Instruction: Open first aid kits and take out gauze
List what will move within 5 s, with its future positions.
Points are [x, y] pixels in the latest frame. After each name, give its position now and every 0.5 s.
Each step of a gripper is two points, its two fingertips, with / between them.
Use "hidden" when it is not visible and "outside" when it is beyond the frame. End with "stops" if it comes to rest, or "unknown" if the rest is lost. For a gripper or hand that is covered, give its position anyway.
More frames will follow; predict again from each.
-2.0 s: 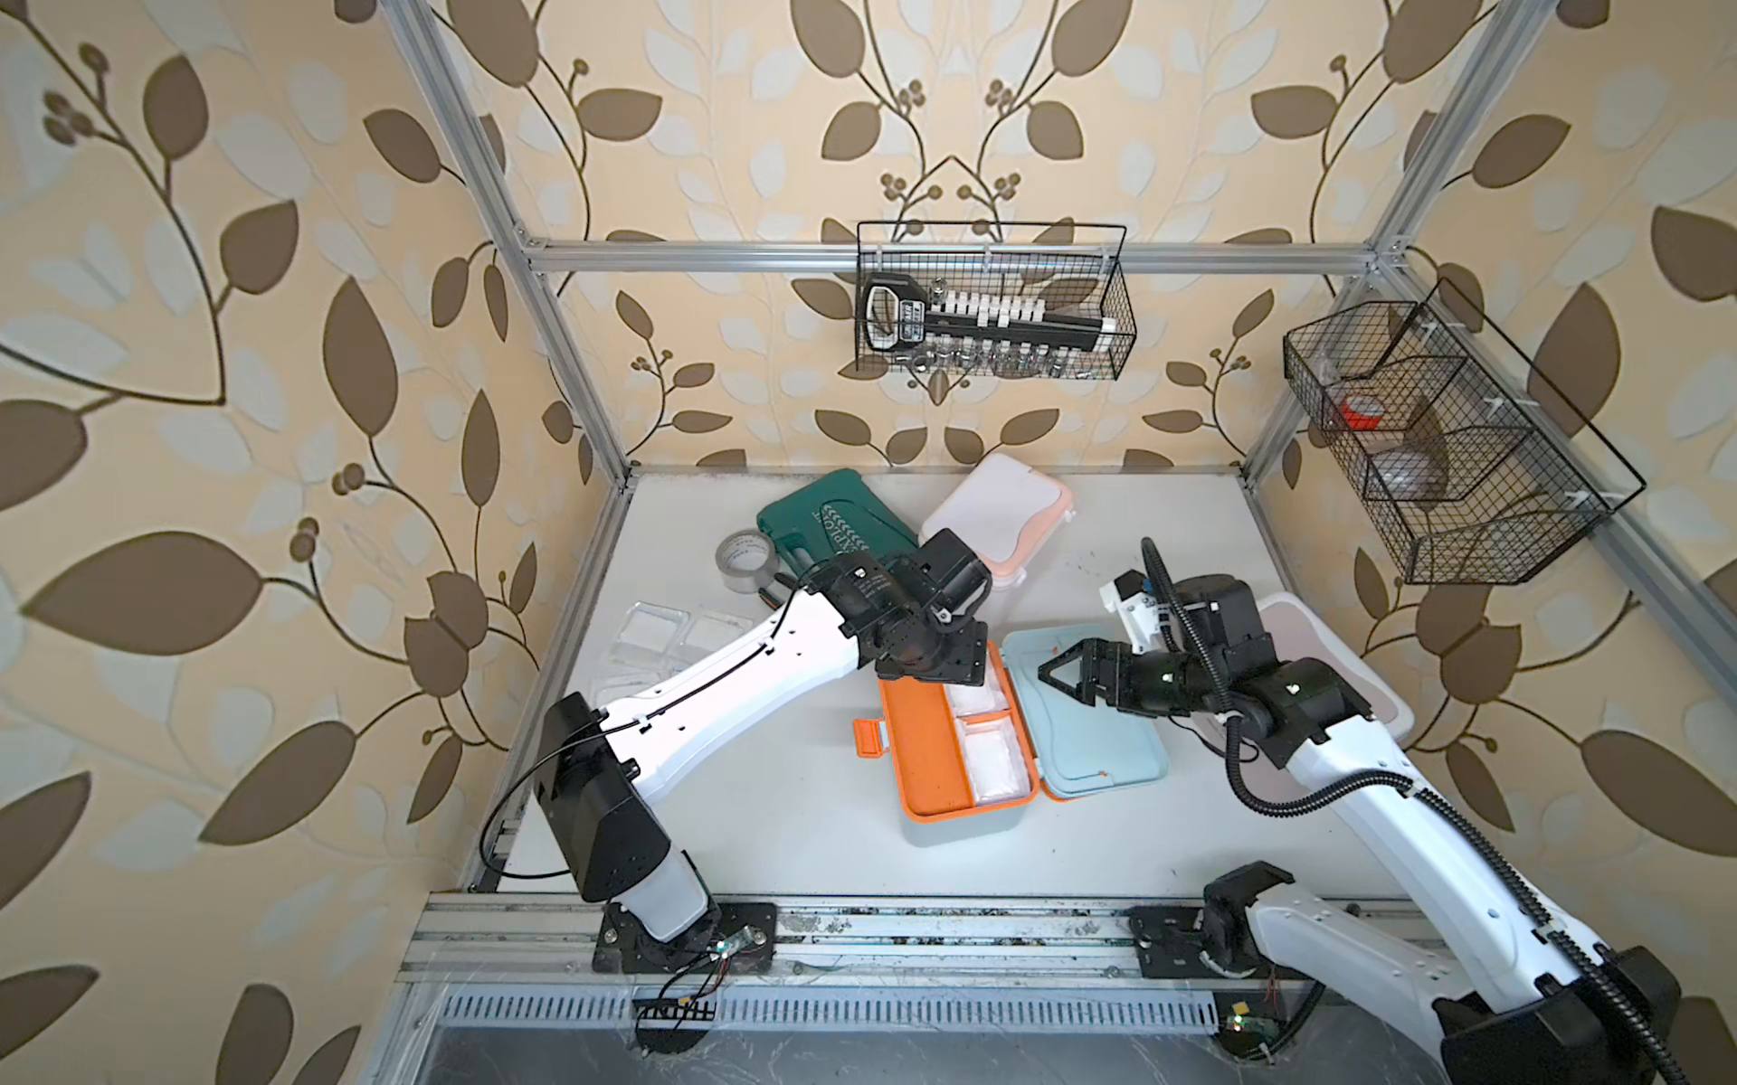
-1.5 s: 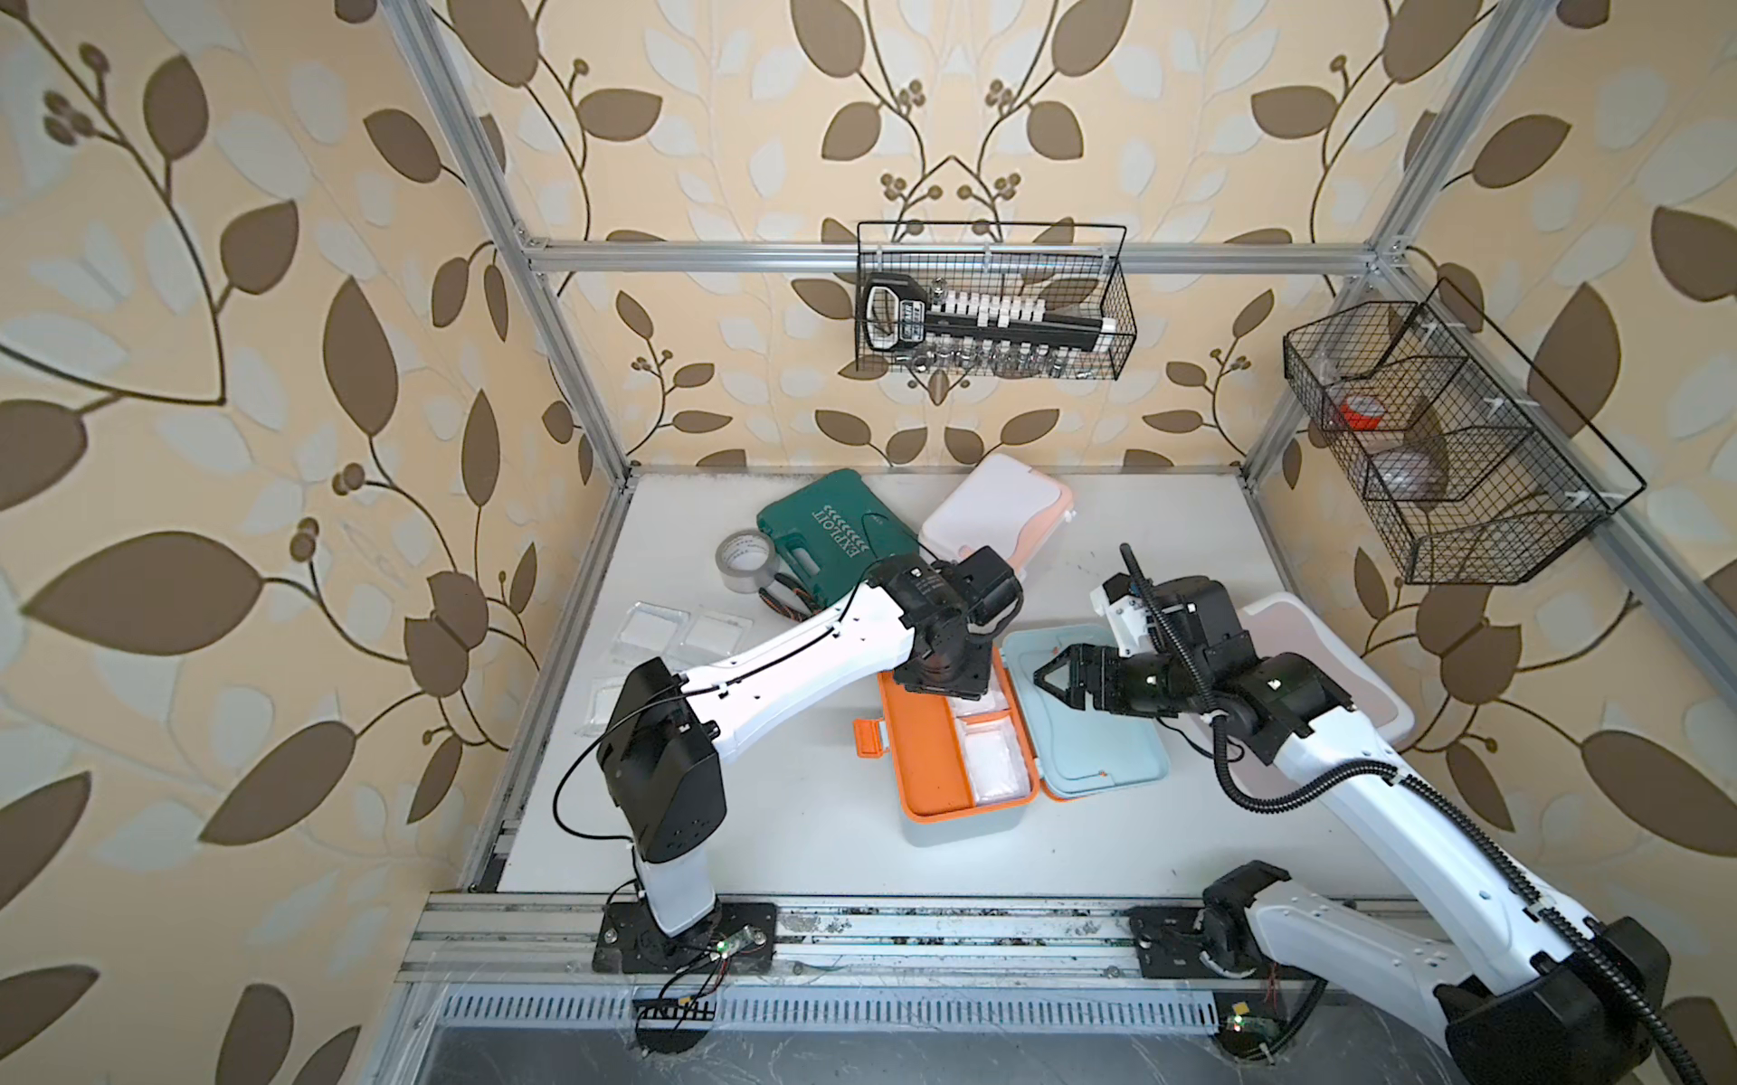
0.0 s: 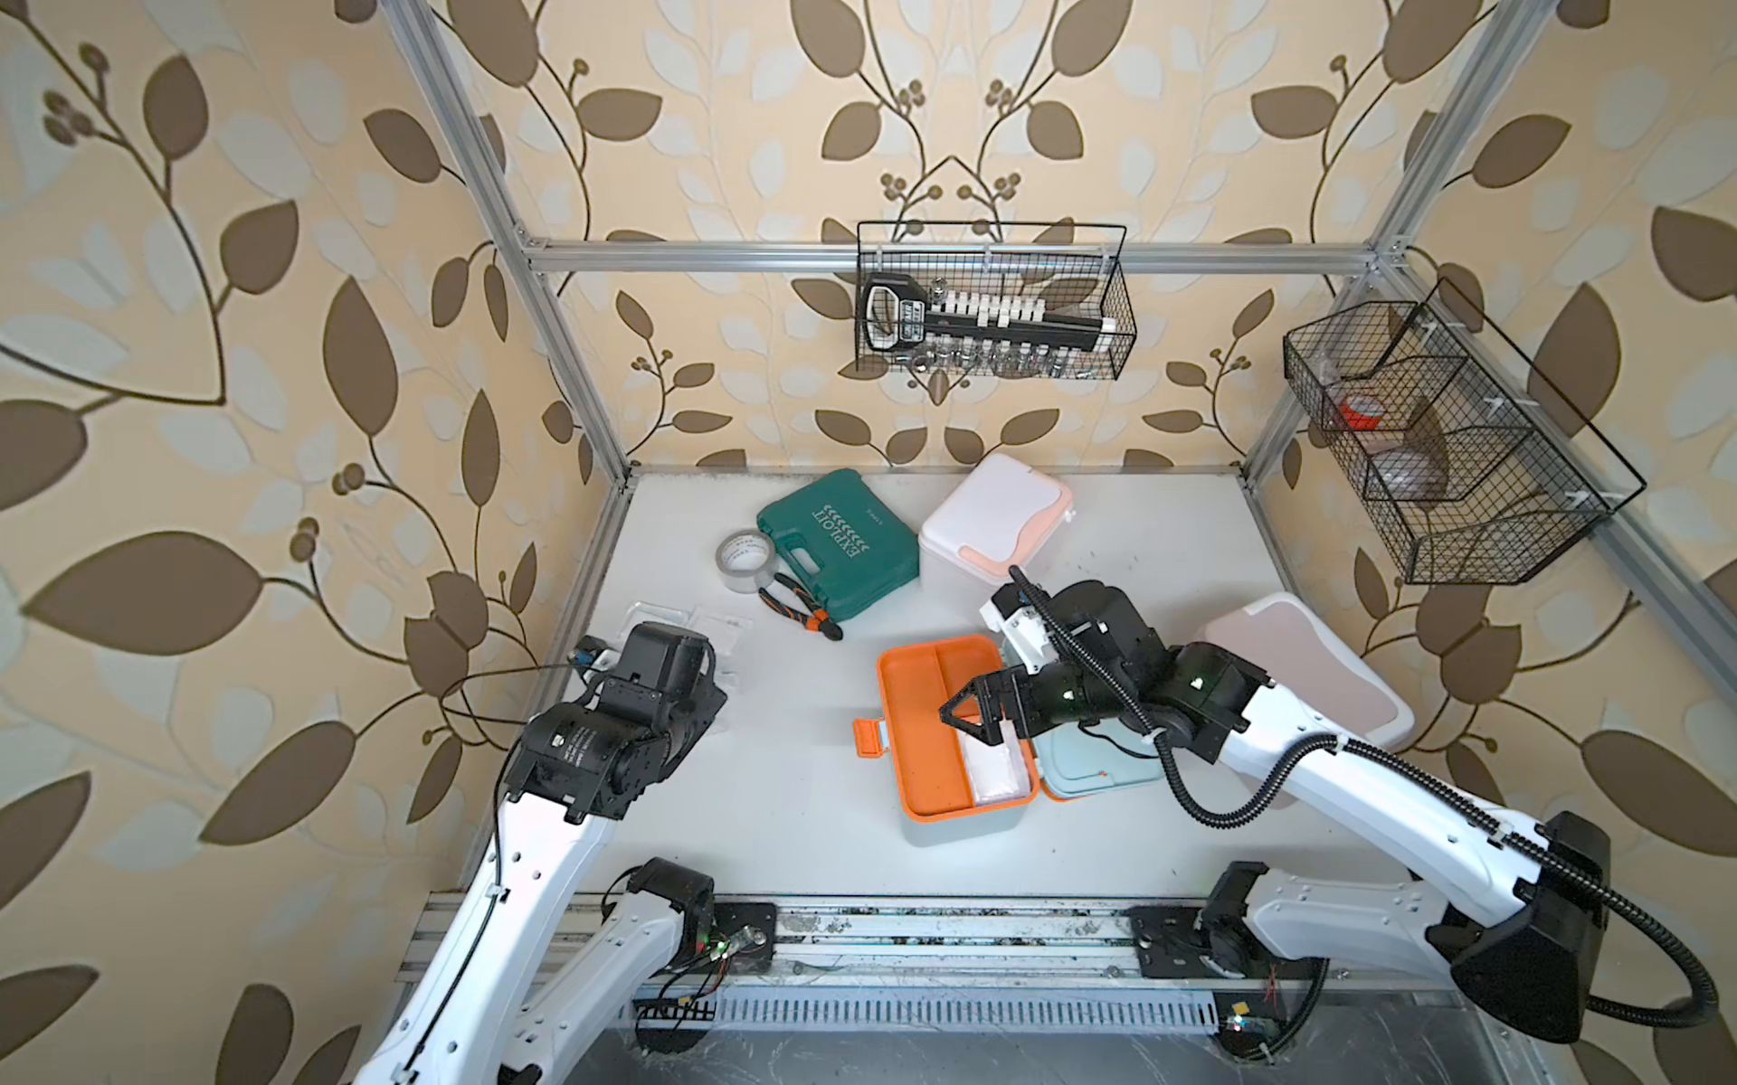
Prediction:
white gauze packet: [993, 759] [993, 759] [993, 759] [993, 759] [993, 759] [993, 759] [993, 759] [992, 759] [979, 741] [869, 711] hidden
robot's left gripper: [691, 707]/[693, 705] [609, 771]/[610, 768] [597, 781]/[598, 778] [580, 806]/[598, 756] [692, 710]/[732, 668] [888, 733]/[941, 716] [941, 761]/[971, 753] [960, 765]/[967, 763] [952, 741]/[955, 740] [848, 694]/[851, 693] [683, 778]/[685, 775]
robot's right gripper: [943, 714]/[994, 697] [934, 714]/[988, 695] [934, 719]/[988, 699] [934, 719]/[988, 700] [972, 684]/[1032, 673] [1029, 670]/[1093, 674] [1046, 672]/[1108, 680] [1046, 675]/[1107, 682] [1035, 679]/[1090, 683] [962, 723]/[1010, 706] [917, 733]/[969, 708]

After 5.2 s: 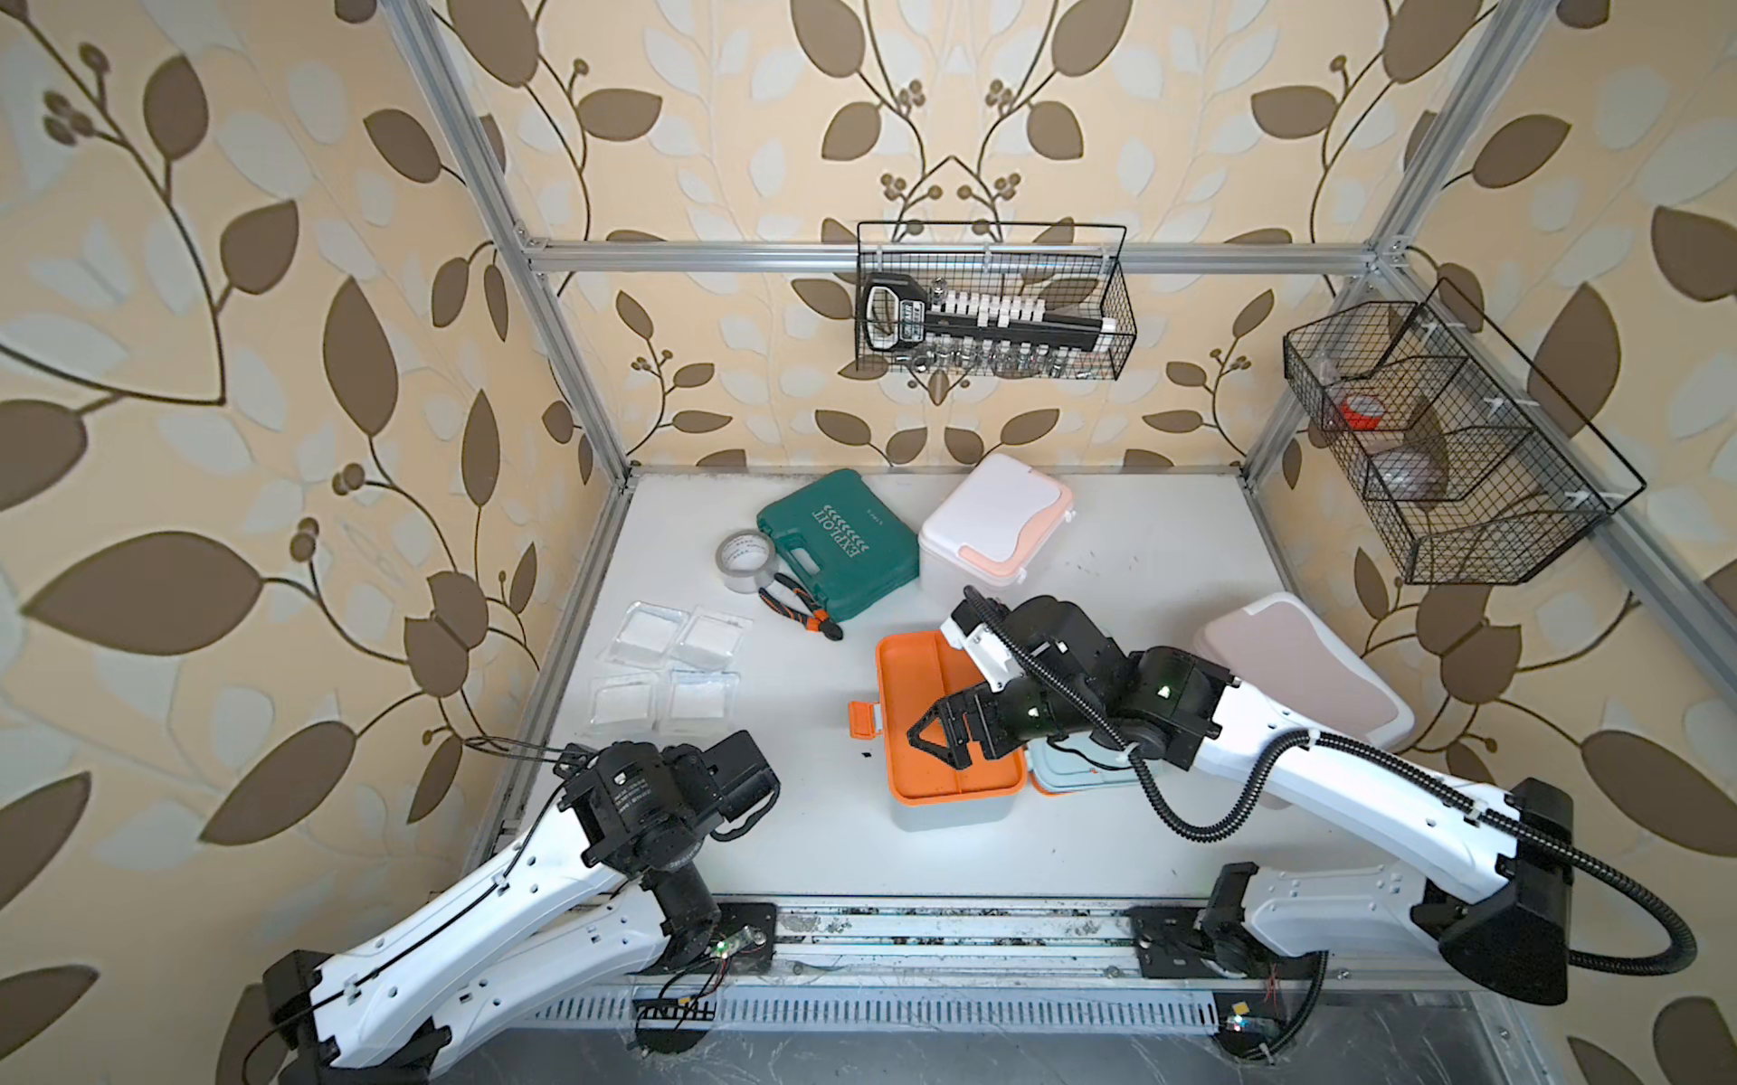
orange inner tray: [950, 716] [950, 716] [950, 716] [950, 716] [950, 716] [950, 716] [948, 716] [987, 686] [1085, 625] [982, 675] [943, 708]
robot's left gripper: [671, 794]/[673, 791] [694, 793]/[695, 790] [684, 817]/[704, 763] [750, 734]/[803, 676] [831, 711]/[881, 679] [838, 714]/[887, 685] [842, 720]/[891, 694] [835, 716]/[883, 691] [835, 666]/[874, 663] [823, 684]/[874, 666] [804, 708]/[858, 682]
robot's right gripper: [911, 738]/[965, 713] [895, 760]/[952, 730] [906, 735]/[972, 707] [926, 687]/[978, 679] [921, 683]/[957, 678] [930, 687]/[943, 686] [935, 683]/[938, 683] [938, 654]/[941, 654] [1100, 577]/[1102, 577] [970, 639]/[973, 639] [933, 671]/[935, 671]

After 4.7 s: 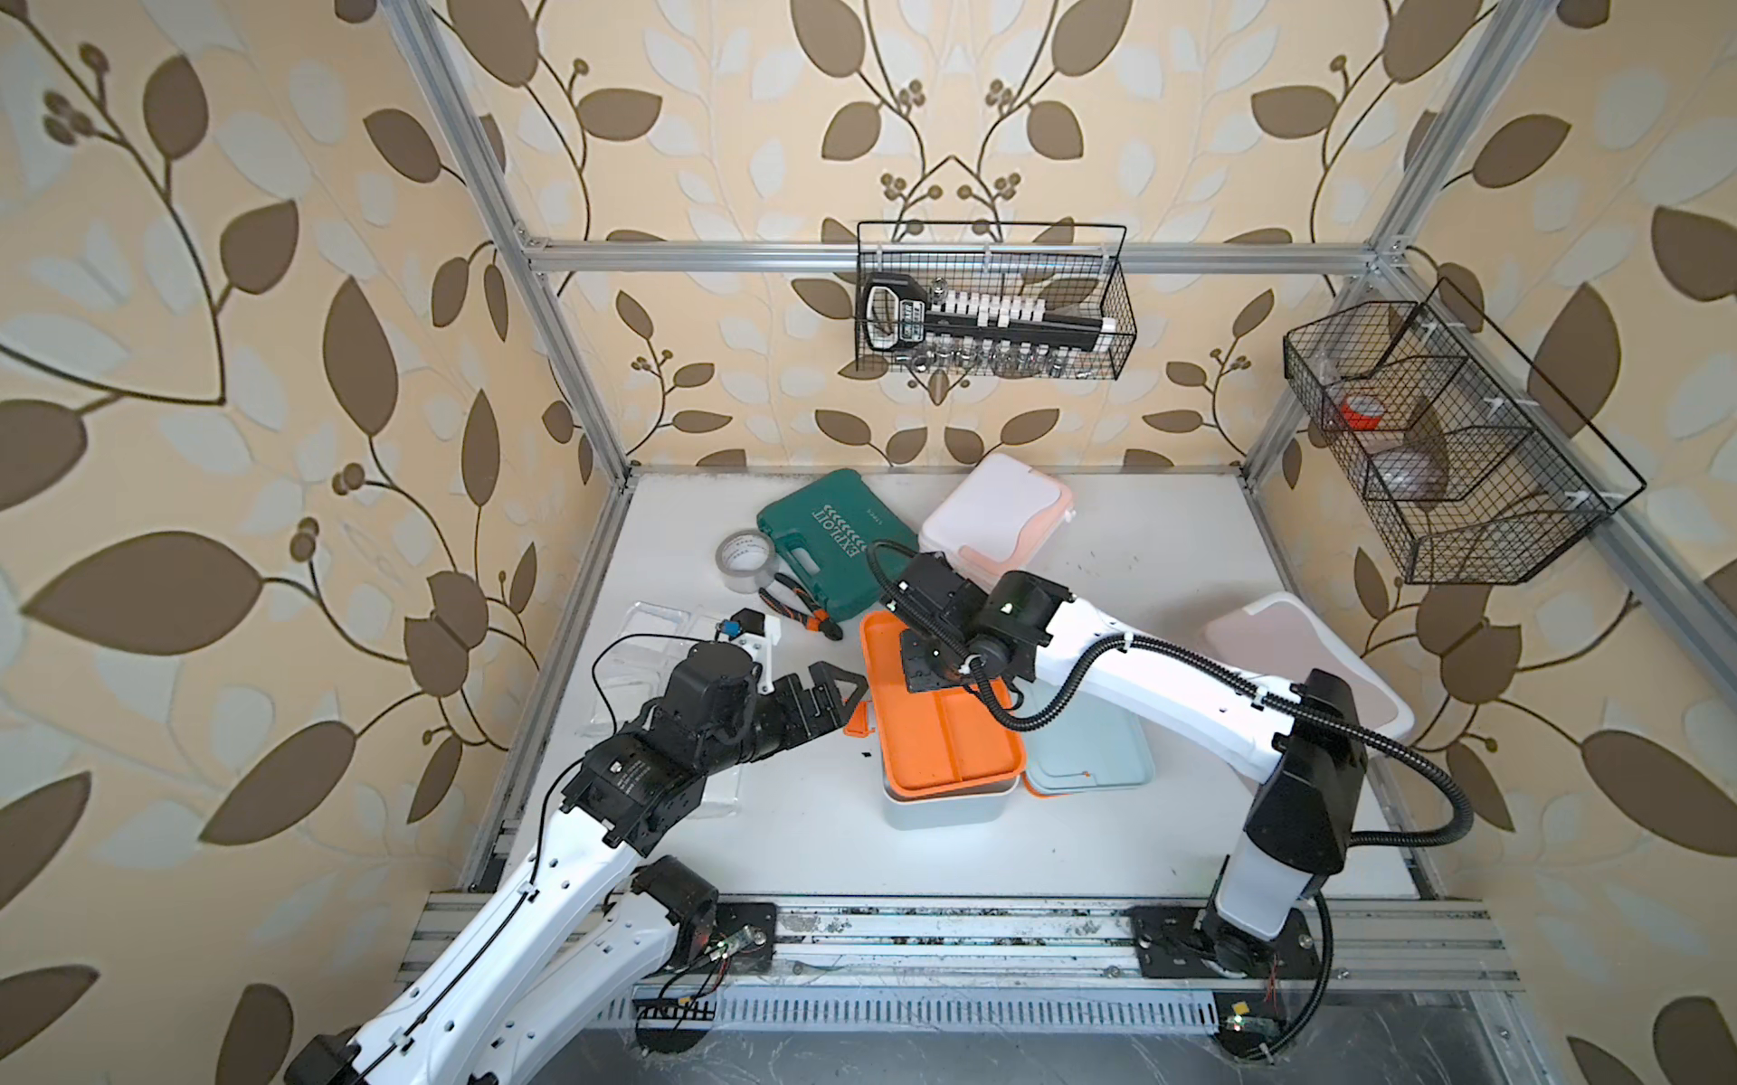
robot's left gripper: [809, 707]/[863, 682] [802, 707]/[855, 680] [802, 707]/[854, 680] [801, 708]/[853, 680] [812, 699]/[870, 675] [913, 701]/[987, 704] [928, 713]/[999, 712] [956, 708]/[1021, 699] [965, 706]/[1028, 698] [938, 686]/[999, 679] [844, 687]/[910, 681]
robot's right gripper: [928, 663]/[930, 663] [931, 678]/[933, 678] [931, 680]/[933, 680] [933, 693]/[935, 693] [919, 669]/[994, 669] [1104, 641]/[1161, 674] [1079, 681]/[1120, 715] [1090, 619]/[1117, 650] [1063, 619]/[1077, 649] [1004, 623]/[1026, 643] [943, 659]/[975, 668]

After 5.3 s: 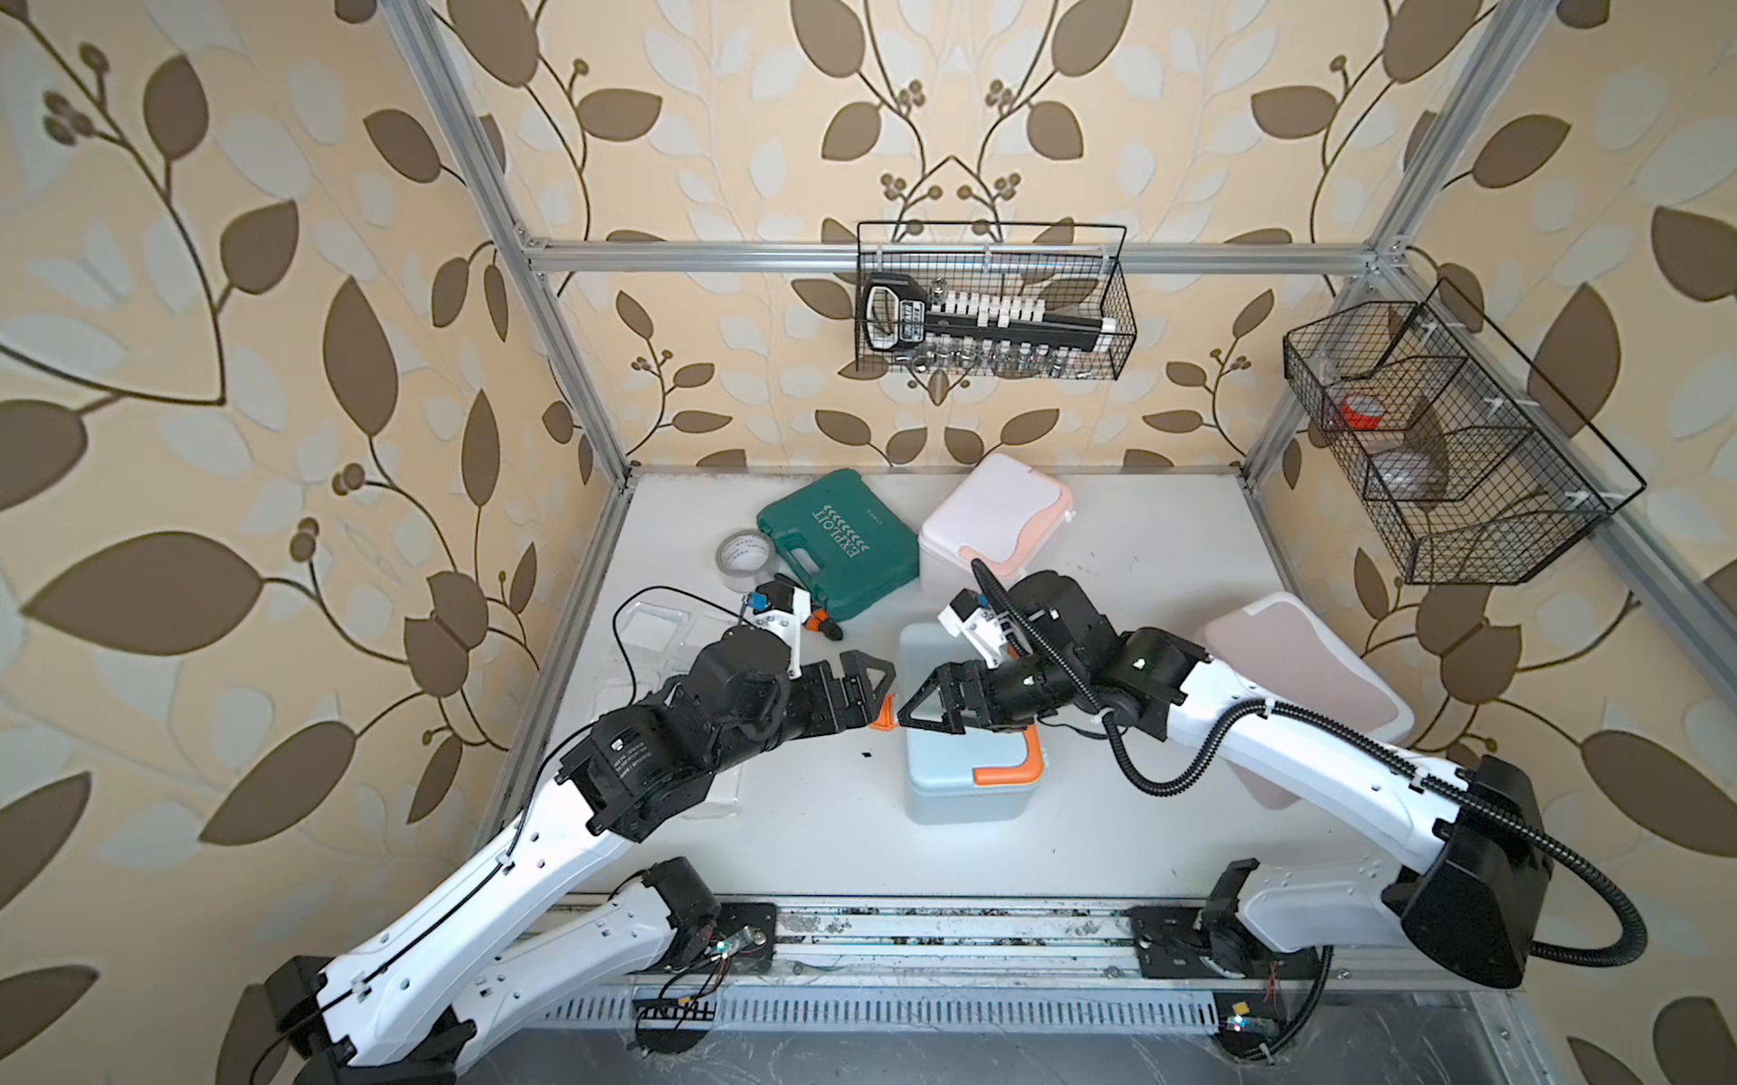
robot's left gripper: [825, 683]/[891, 670] [851, 731]/[911, 715] [907, 757]/[965, 742] [900, 755]/[959, 745] [854, 720]/[901, 692] [889, 707]/[924, 677] [897, 707]/[930, 674] [884, 712]/[921, 679] [864, 729]/[911, 697] [896, 737]/[947, 709] [902, 709]/[954, 683]
robot's right gripper: [902, 716]/[948, 717] [963, 646]/[1017, 649] [992, 632]/[1040, 643] [964, 662]/[1017, 656] [952, 683]/[980, 672] [961, 694]/[977, 688] [958, 694]/[973, 688] [949, 700]/[982, 687] [973, 676]/[1031, 660] [980, 712]/[1034, 696] [980, 713]/[1030, 698]

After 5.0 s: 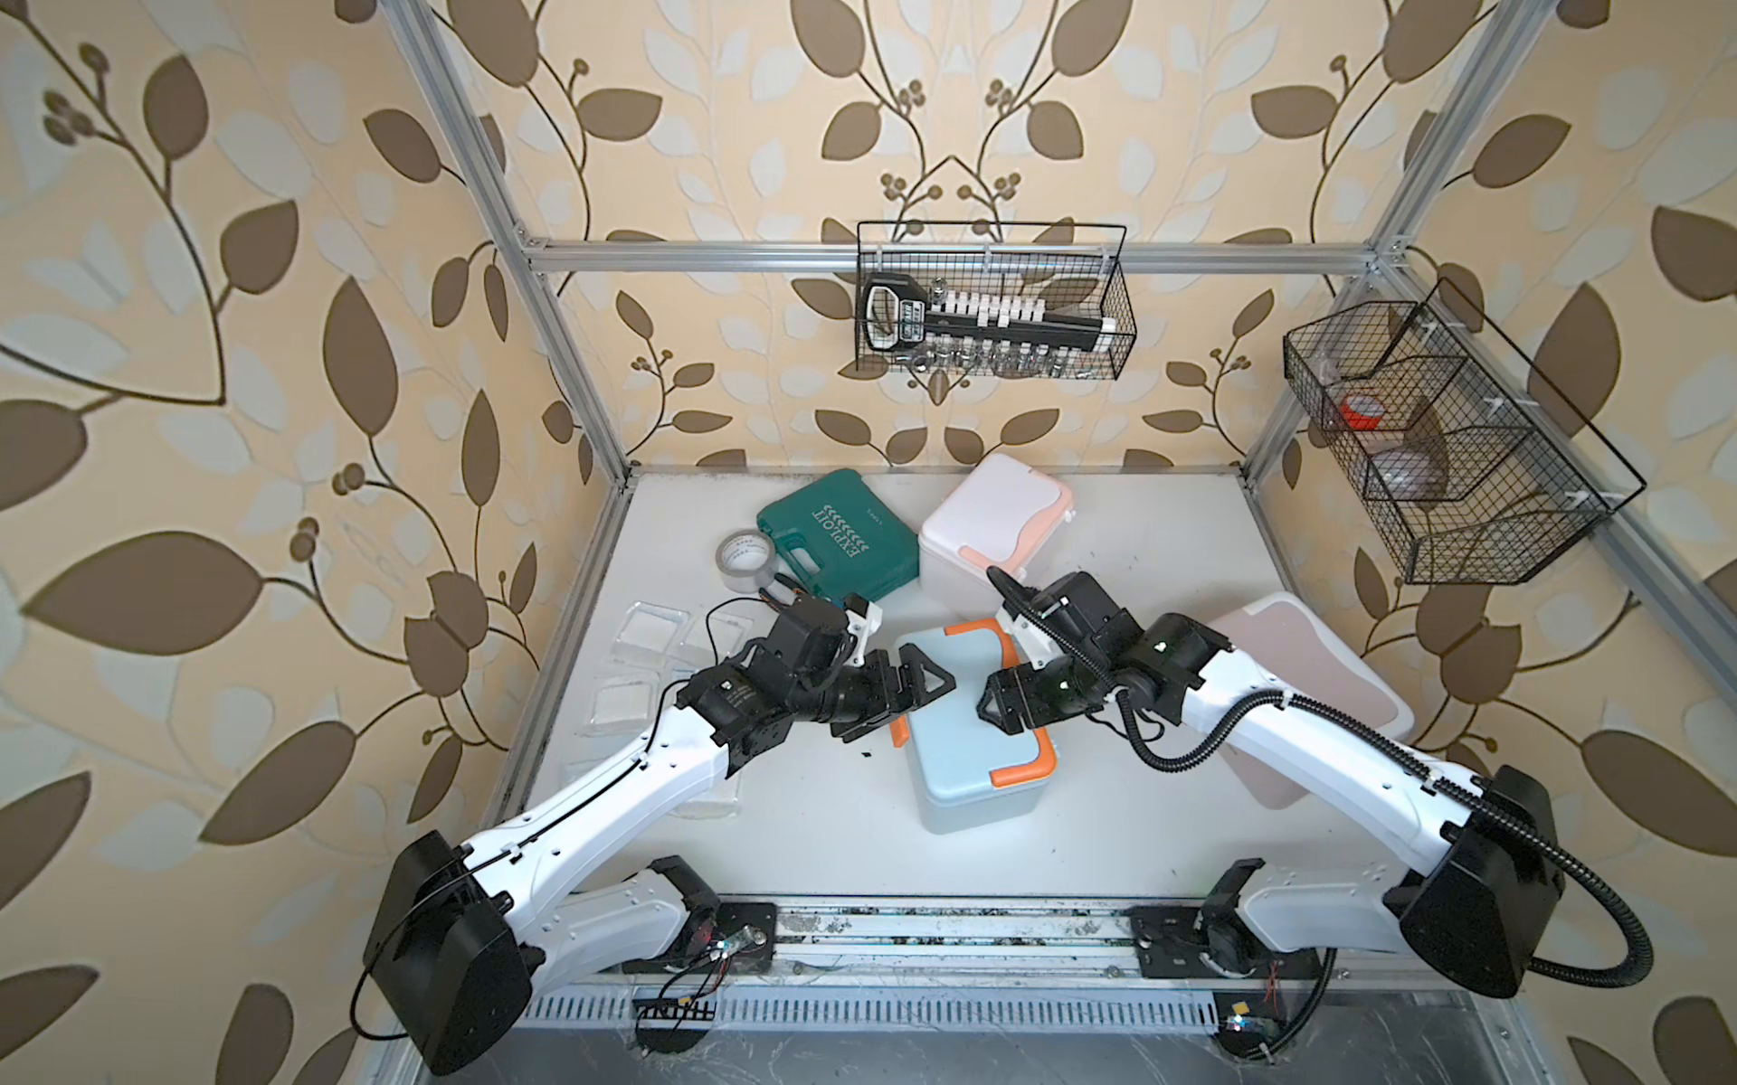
robot's left gripper: [901, 710]/[953, 684] [900, 709]/[952, 683] [885, 717]/[939, 691] [890, 723]/[945, 694] [880, 700]/[931, 666] [863, 660]/[914, 631] [750, 656]/[816, 632] [687, 651]/[756, 623] [683, 646]/[750, 629] [694, 650]/[760, 643] [696, 638]/[760, 631]
robot's right gripper: [980, 713]/[1030, 698] [979, 713]/[1027, 699] [978, 712]/[1024, 700] [979, 711]/[1021, 701] [958, 689]/[1000, 688] [982, 652]/[1041, 646] [1072, 642]/[1140, 642] [1124, 634]/[1192, 647] [1130, 629]/[1198, 640] [1137, 618]/[1204, 627] [1126, 618]/[1192, 622]

